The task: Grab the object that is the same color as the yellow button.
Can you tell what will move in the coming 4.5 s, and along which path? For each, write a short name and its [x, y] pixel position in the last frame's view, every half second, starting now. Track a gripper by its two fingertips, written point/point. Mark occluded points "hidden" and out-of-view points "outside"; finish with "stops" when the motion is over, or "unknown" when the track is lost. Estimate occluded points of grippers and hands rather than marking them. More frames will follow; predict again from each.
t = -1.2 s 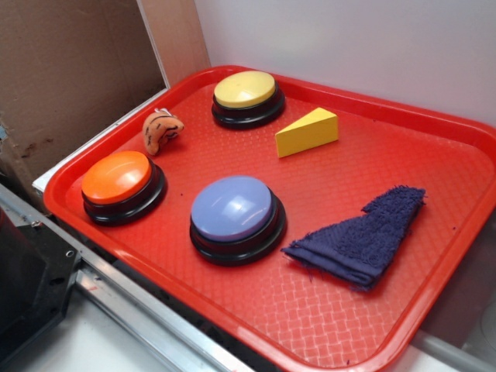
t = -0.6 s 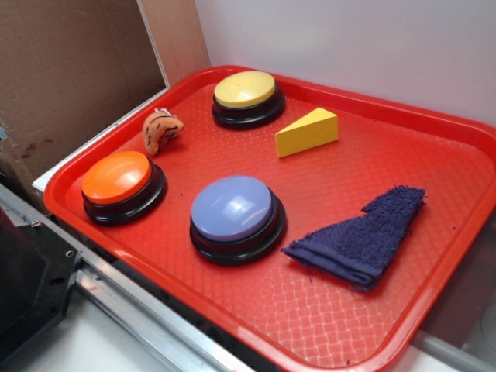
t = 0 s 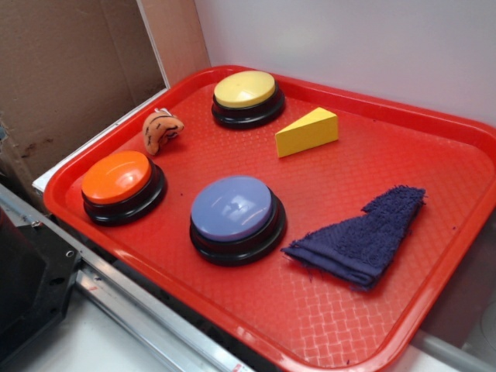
robot's right gripper: outside outside outside outside [267, 45]/[301, 58] [278, 85]/[309, 102] [279, 112]/[309, 133] [289, 121]/[317, 142] [296, 130]/[311, 142] [287, 121]/[302, 132]

